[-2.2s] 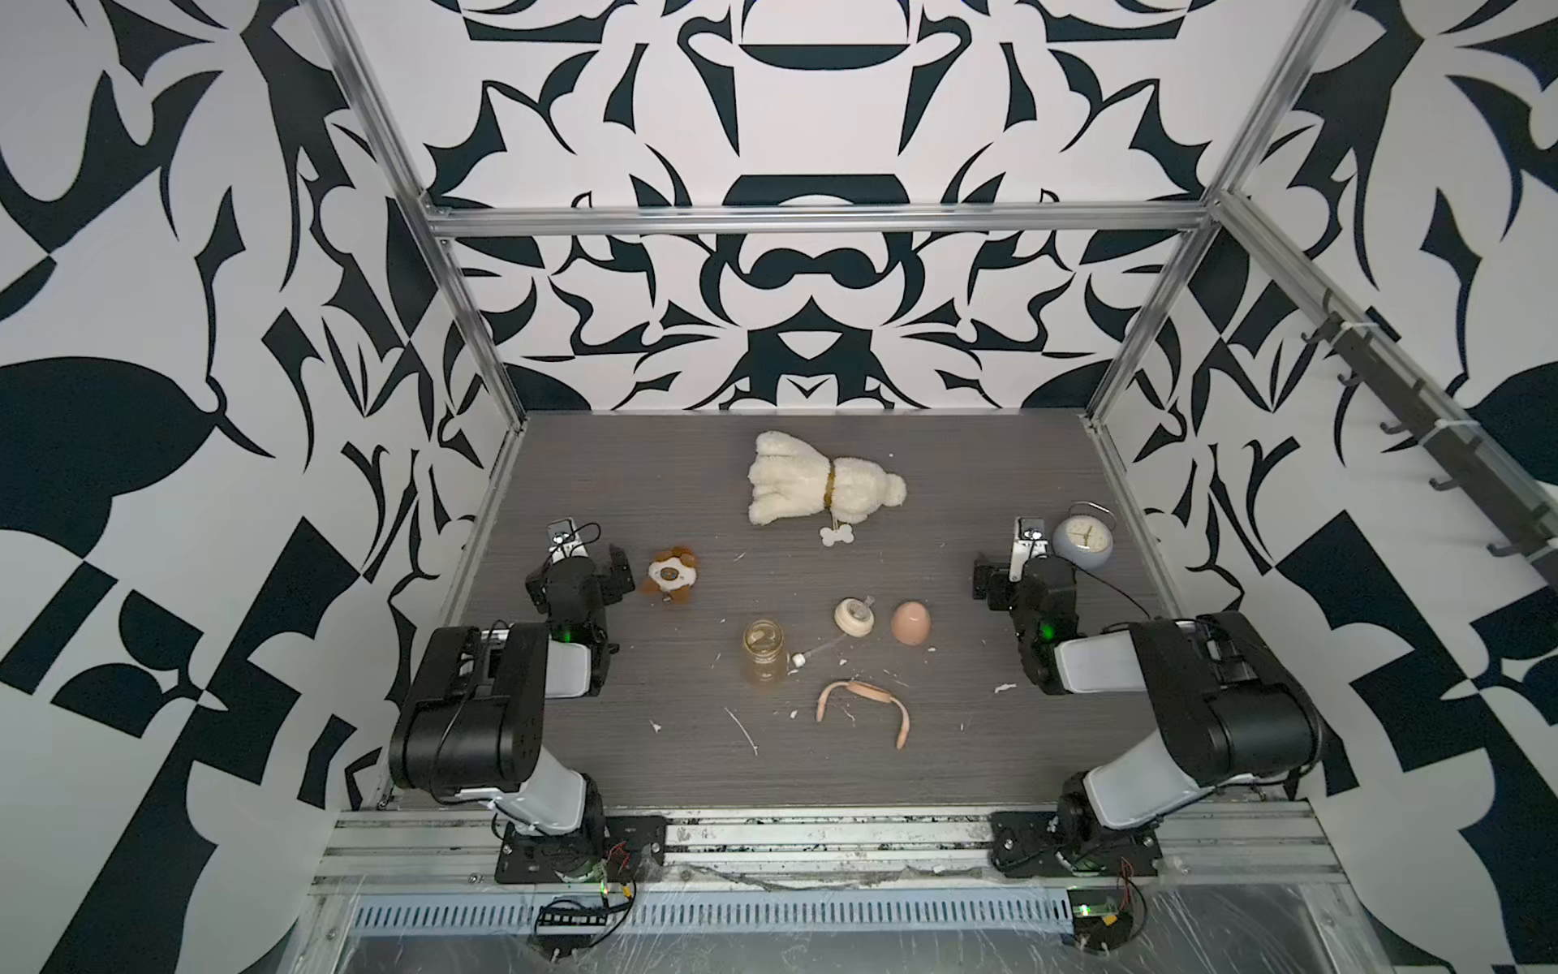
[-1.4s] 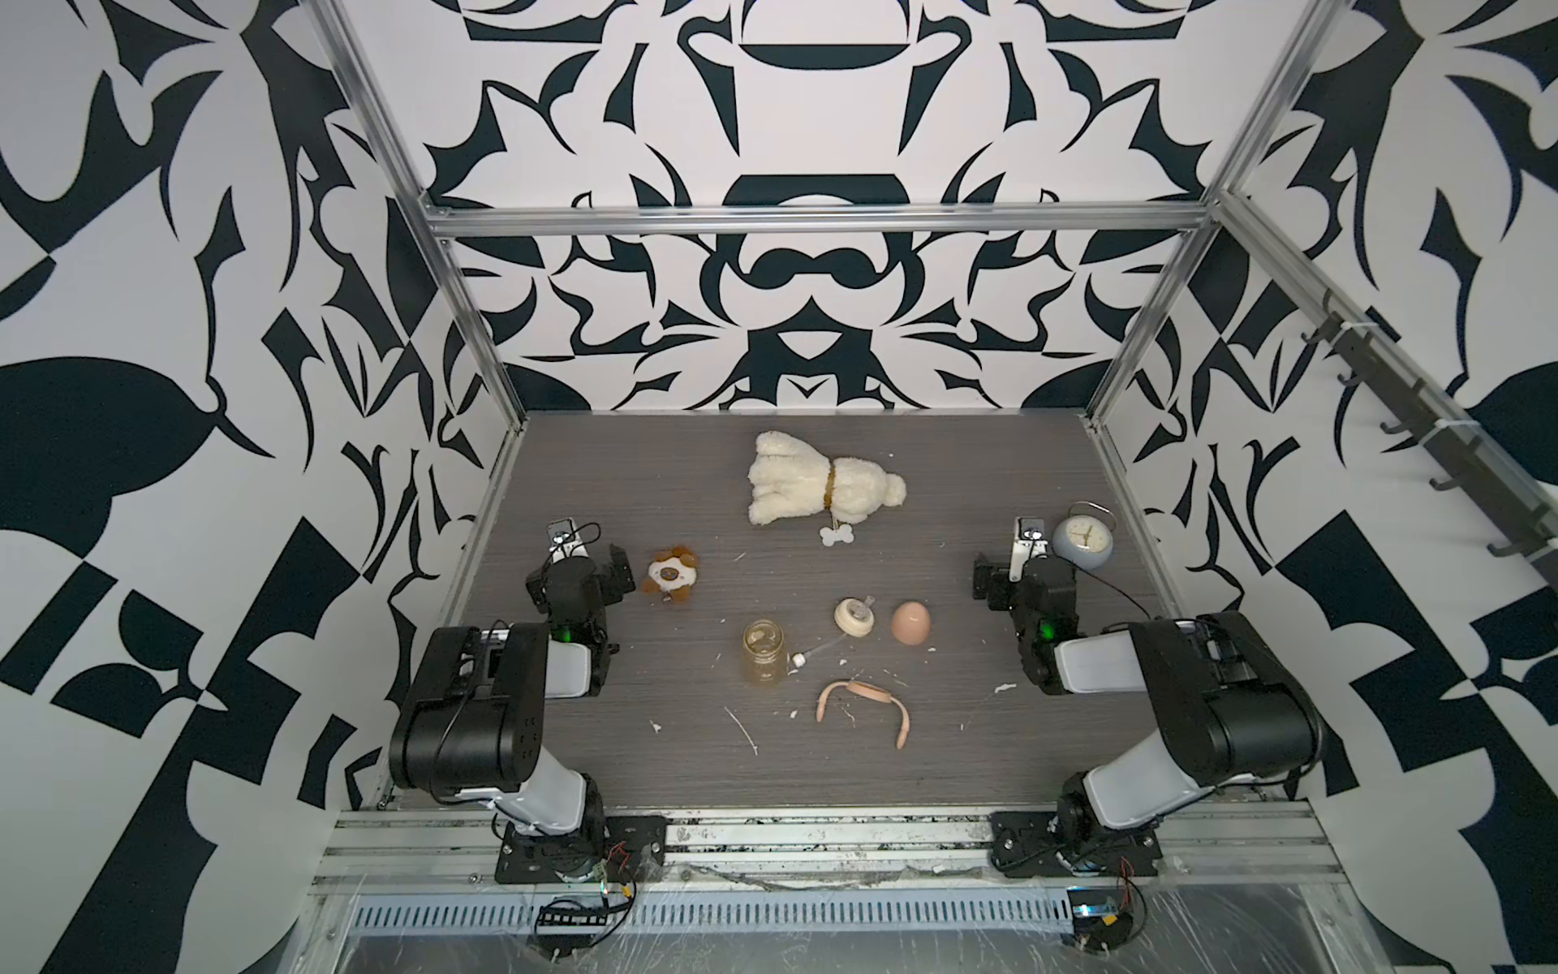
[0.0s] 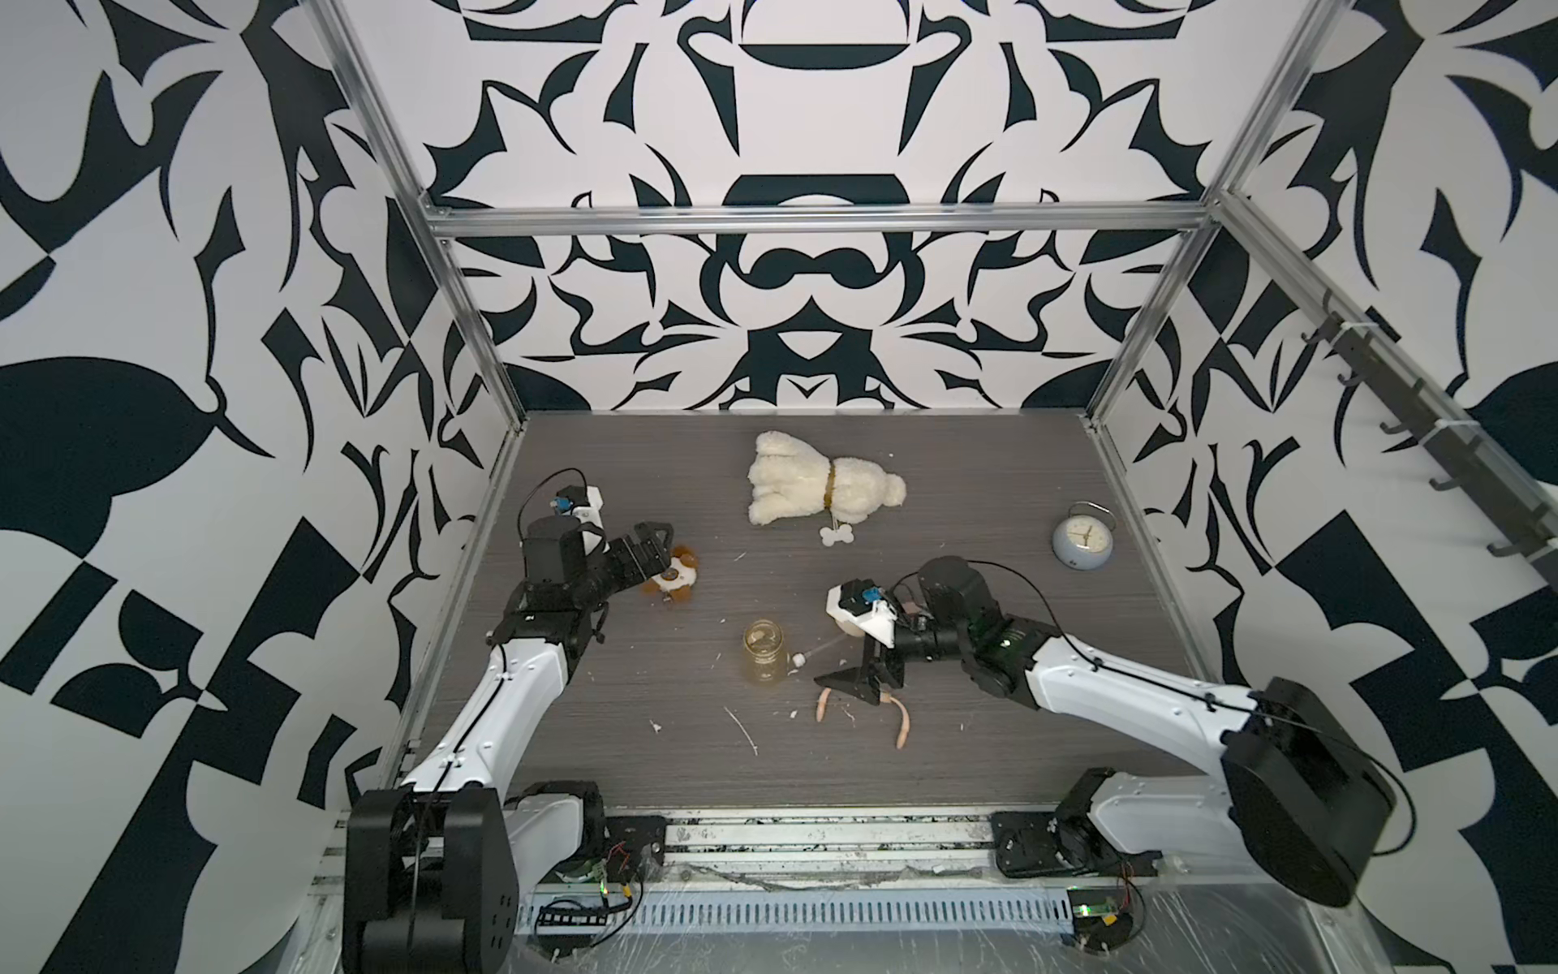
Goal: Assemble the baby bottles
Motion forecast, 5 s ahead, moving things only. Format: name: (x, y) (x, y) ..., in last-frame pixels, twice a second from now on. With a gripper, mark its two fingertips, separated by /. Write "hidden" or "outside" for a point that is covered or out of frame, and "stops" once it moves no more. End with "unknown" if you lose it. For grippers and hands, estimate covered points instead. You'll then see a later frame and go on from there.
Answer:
clear baby bottle: (764, 650) (764, 650) (764, 650) (786, 621) (830, 550) (828, 550) (824, 558) (817, 562) (790, 582) (788, 593) (794, 597)
robot's left gripper: (622, 548)/(671, 529) (636, 563)/(683, 543) (634, 563)/(683, 544) (691, 552)/(742, 562) (789, 592)/(835, 649) (787, 560)/(838, 613) (801, 564)/(839, 602) (798, 563)/(836, 601) (765, 576)/(803, 614) (767, 586)/(802, 626) (776, 590)/(809, 631)
robot's right gripper: (817, 679)/(827, 614) (766, 674)/(766, 613) (751, 668)/(751, 640) (793, 604)/(799, 572) (820, 571)/(820, 545) (818, 577)/(816, 553) (816, 581)/(814, 559) (821, 592)/(822, 557) (871, 620)/(903, 601) (903, 706)/(941, 710) (884, 714)/(905, 711)

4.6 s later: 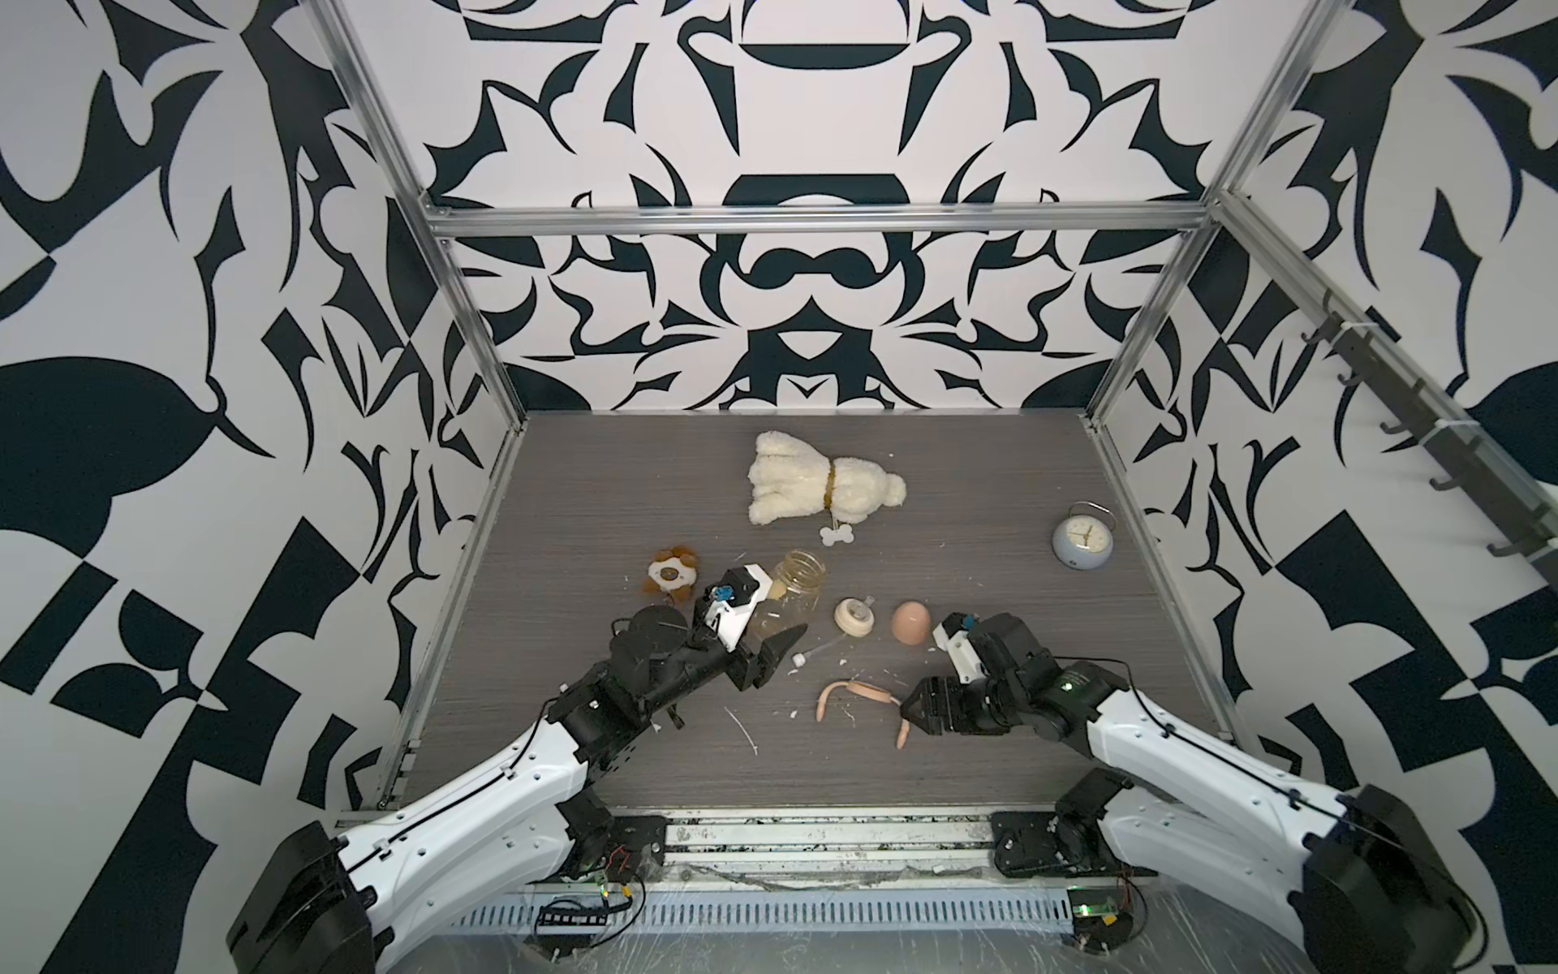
pink handle ring: (864, 701) (857, 701) (853, 701) (850, 693) (838, 699) (823, 703) (817, 704) (811, 705) (801, 707) (796, 687) (803, 632)
robot's right gripper: (901, 715)/(937, 717) (882, 715)/(900, 712) (877, 719)/(886, 717) (873, 726)/(878, 725) (868, 722)/(869, 722) (856, 723)/(868, 717) (845, 728)/(858, 720) (837, 732)/(845, 725) (829, 734)/(831, 732) (829, 703)/(832, 700) (890, 607)/(894, 605)

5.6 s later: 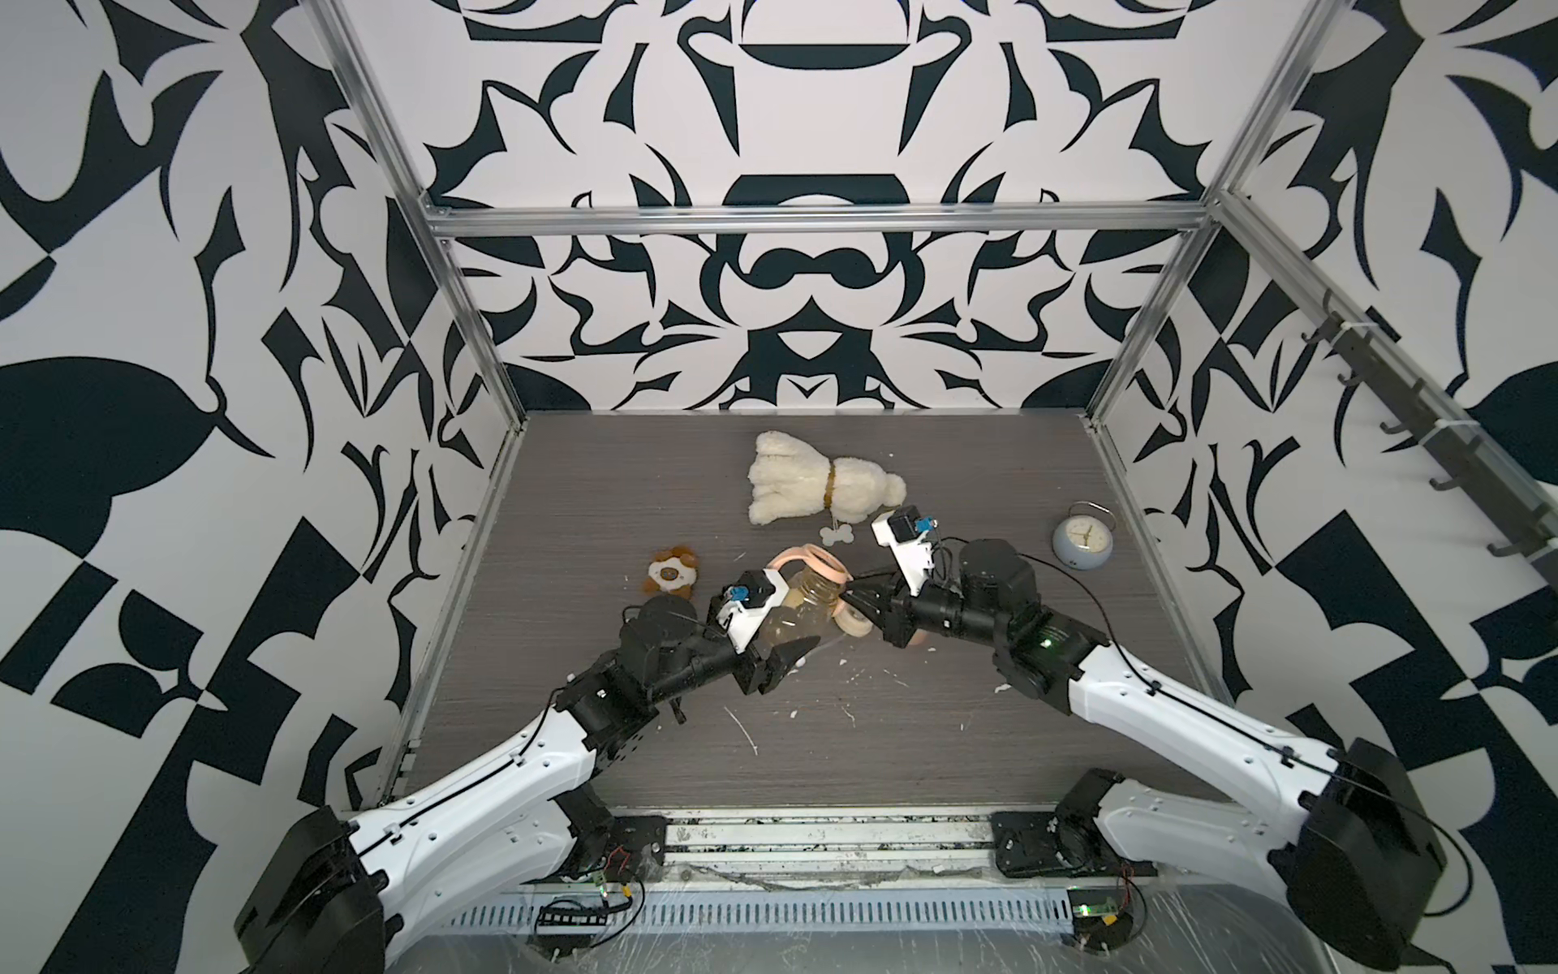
cream nipple collar with straw: (852, 618) (852, 618) (852, 618) (852, 618) (852, 618) (852, 618) (852, 619) (852, 621) (854, 588) (868, 539) (876, 499)
robot's right gripper: (839, 590)/(842, 587) (832, 598)/(835, 595) (816, 618)/(832, 599) (856, 631)/(898, 590) (845, 607)/(884, 583) (841, 625)/(877, 603) (836, 625)/(866, 608) (837, 629)/(856, 617) (838, 601)/(855, 586) (854, 550)/(870, 529) (869, 514)/(883, 487)

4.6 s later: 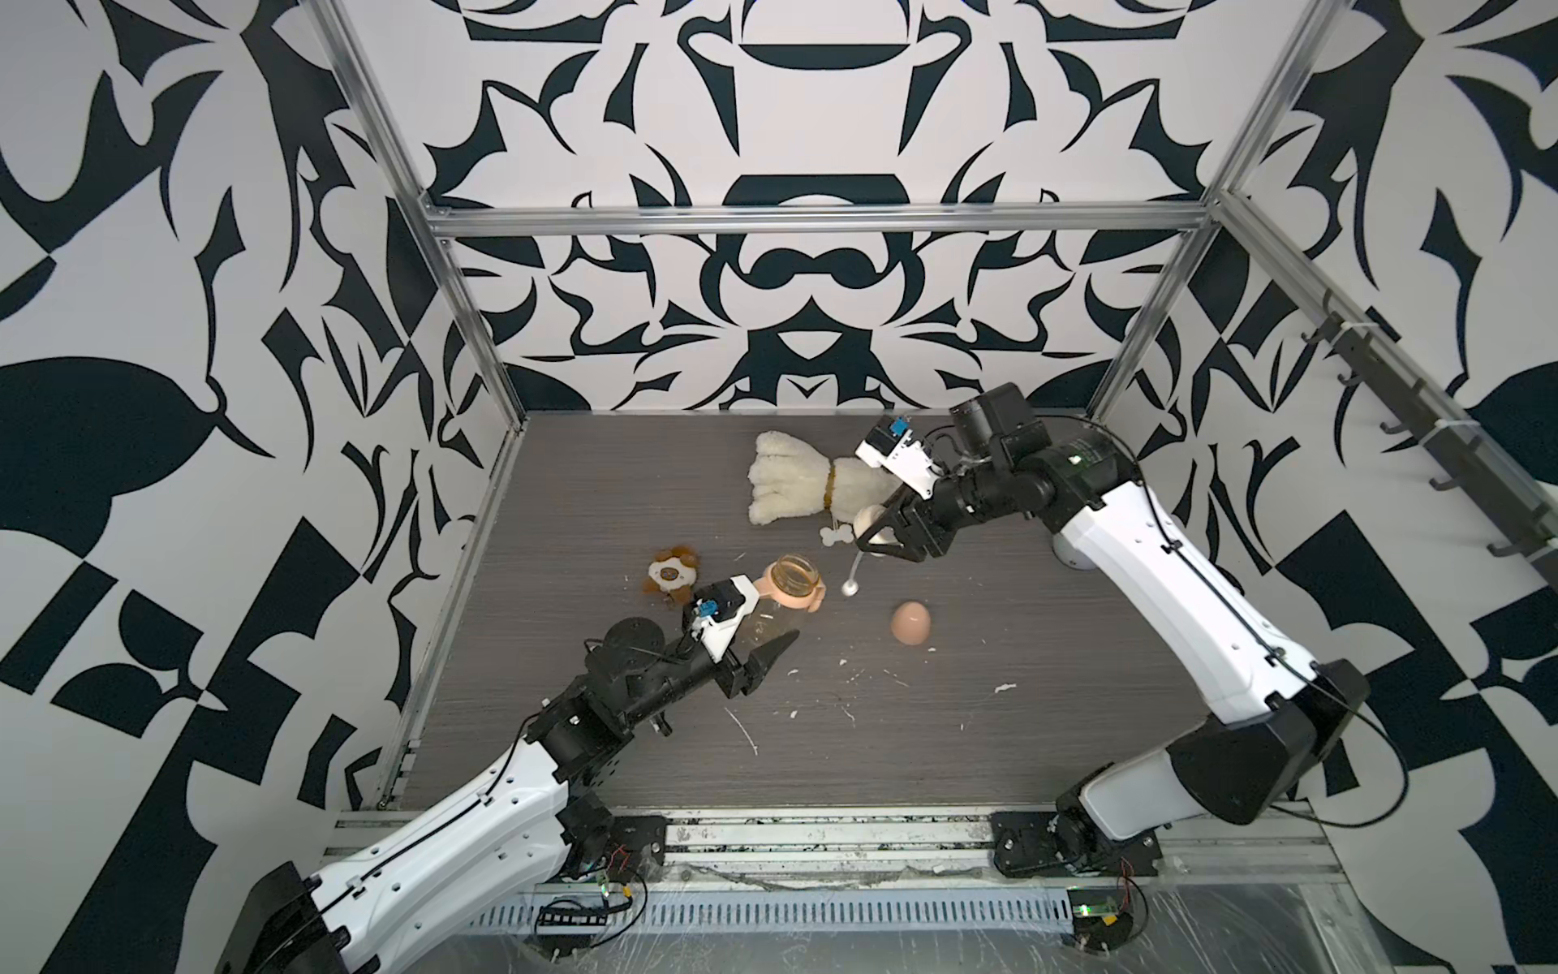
clear baby bottle: (777, 601) (784, 611) (797, 618) (799, 618) (801, 618) (801, 618) (800, 617) (799, 618) (798, 623) (798, 629) (798, 637)
pink handle ring: (791, 587) (801, 596) (811, 604) (816, 604) (818, 604) (818, 604) (817, 602) (816, 604) (818, 611) (820, 617) (820, 625)
cream nipple collar with straw: (872, 528) (875, 500) (870, 503) (862, 513) (855, 519) (852, 521) (847, 532) (835, 559) (830, 582) (828, 594) (828, 603)
robot's left gripper: (763, 589)/(797, 633) (771, 597)/(802, 642) (784, 604)/(813, 649) (791, 604)/(818, 650) (791, 604)/(818, 649) (791, 604)/(819, 649) (790, 603)/(818, 648) (789, 603)/(817, 649) (793, 609)/(819, 654) (795, 614)/(820, 660) (793, 622)/(818, 667)
robot's right gripper: (861, 542)/(877, 519) (868, 516)/(881, 488) (863, 522)/(873, 496) (853, 534)/(863, 511) (849, 535)/(858, 513) (846, 538)/(855, 515) (840, 553)/(848, 532) (830, 573)/(838, 554) (824, 595)/(828, 574) (820, 607)/(827, 582) (820, 619)/(826, 593)

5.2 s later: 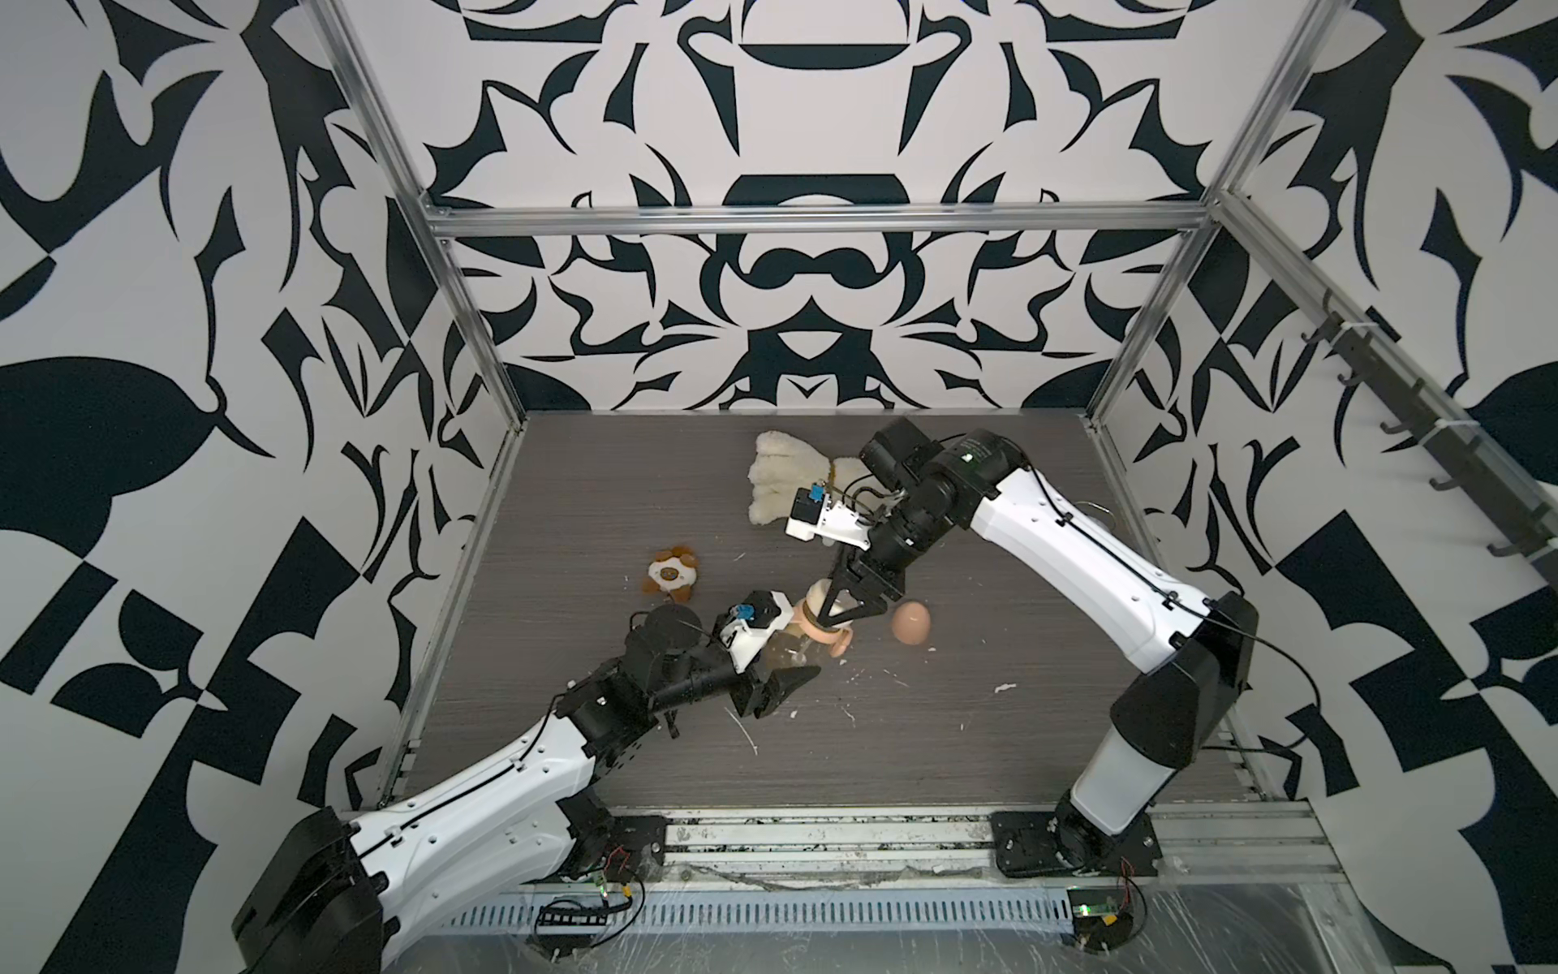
clear baby bottle: (798, 640) (803, 654) (810, 668) (815, 681) stops
pink handle ring: (820, 628) (825, 640) (831, 656) (836, 672) stops
cream nipple collar with straw: (828, 606) (834, 620) (841, 635) (849, 649) (851, 655) (850, 655) (852, 655) (850, 650) (853, 652) stops
robot's left gripper: (791, 622)/(817, 668) (795, 633)/(819, 682) (800, 640)/(823, 692) (807, 655)/(826, 710) stops
robot's right gripper: (818, 621)/(824, 595) (824, 639)/(827, 612) (835, 655)/(838, 625) (847, 677)/(841, 641) (849, 682)/(842, 645) (849, 683)/(841, 645) (852, 678)/(847, 641) (845, 672)/(844, 637) (855, 679)/(851, 642) stops

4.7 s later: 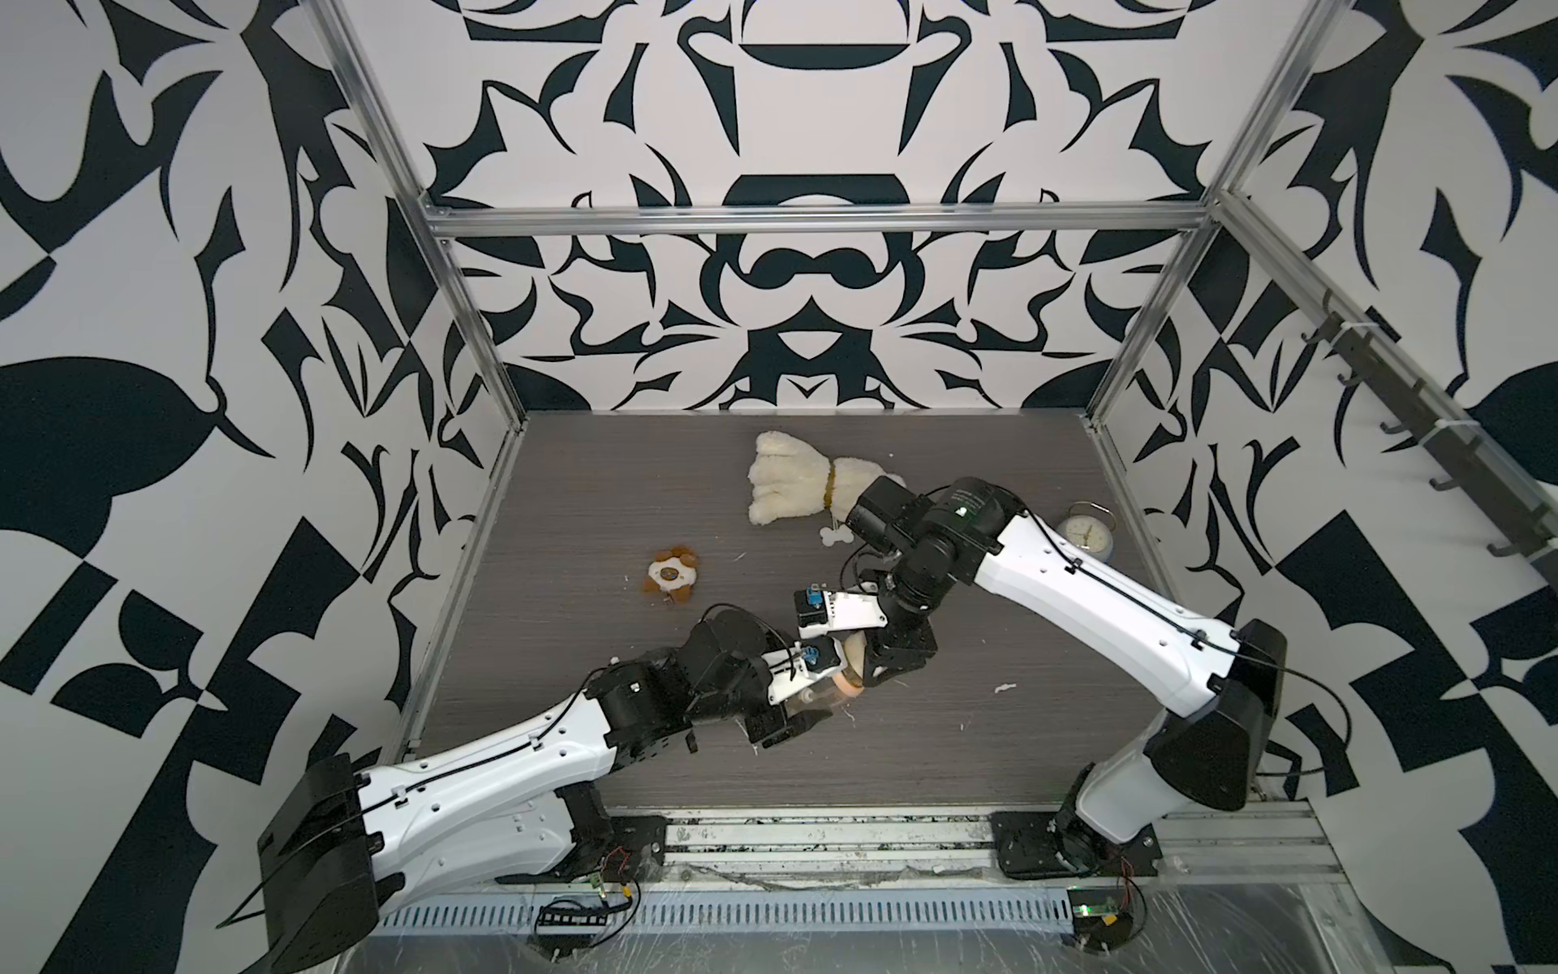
clear baby bottle: (820, 687) (820, 689) (815, 692) (811, 692) (810, 692) (805, 694) (801, 696) (800, 696) (796, 692) (786, 683) (777, 674)
pink handle ring: (842, 679) (842, 682) (837, 684) (833, 684) (831, 685) (825, 687) (820, 689) (820, 686) (816, 682) (806, 671) (796, 660)
cream nipple collar with straw: (859, 657) (859, 660) (857, 660) (852, 660) (849, 662) (844, 662) (839, 662) (840, 662) (837, 660) (825, 650) (813, 640)
robot's left gripper: (812, 657)/(828, 712) (812, 658)/(828, 714) (811, 656)/(827, 713) (805, 657)/(823, 713) (805, 654)/(820, 711) (803, 655)/(819, 712) (800, 656)/(818, 712) (802, 655)/(820, 712) (795, 656)/(814, 712) (782, 650)/(804, 702) (771, 642)/(796, 691)
robot's right gripper: (861, 682)/(853, 644) (856, 687)/(848, 649) (855, 686)/(847, 647) (849, 686)/(842, 647) (850, 689)/(843, 647) (844, 691)/(836, 649) (830, 689)/(828, 648) (837, 691)/(830, 648) (831, 684)/(817, 643) (807, 670)/(817, 638) (787, 644)/(812, 631)

